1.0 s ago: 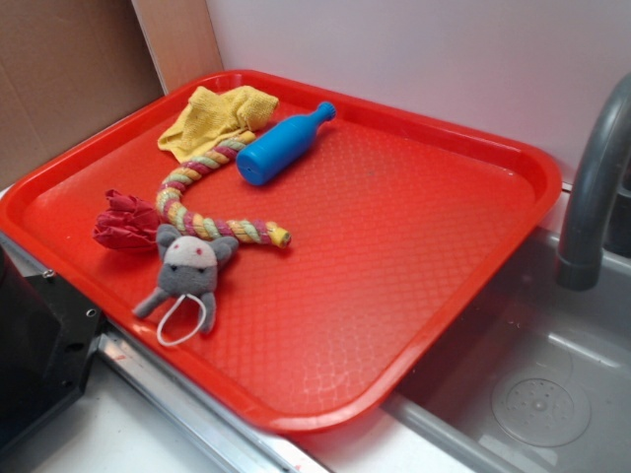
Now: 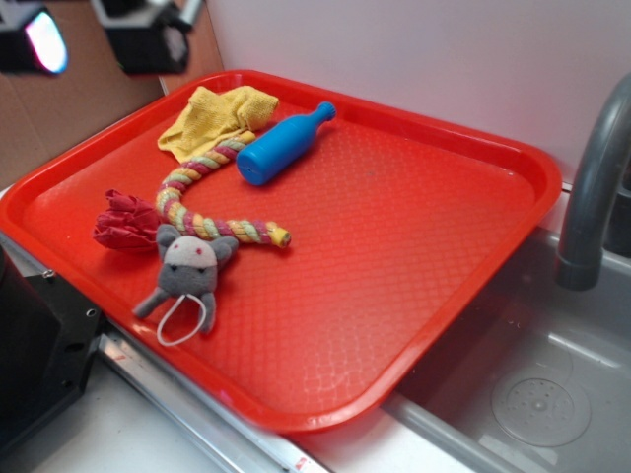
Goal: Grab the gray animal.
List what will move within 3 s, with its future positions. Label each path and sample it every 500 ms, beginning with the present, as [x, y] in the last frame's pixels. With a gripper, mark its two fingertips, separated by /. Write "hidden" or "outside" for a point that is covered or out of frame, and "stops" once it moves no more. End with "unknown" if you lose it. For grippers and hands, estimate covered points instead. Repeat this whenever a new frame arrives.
gray plush animal: [187, 275] [187, 275] [185, 274] [189, 281] [190, 282] [172, 183] [132, 60]
robot's right gripper: [54, 77]/[149, 74] [122, 182]/[214, 169] [160, 257]/[248, 255] [170, 290]/[254, 294] [177, 289]/[236, 290] [161, 195]/[218, 202] [134, 65]/[181, 72]

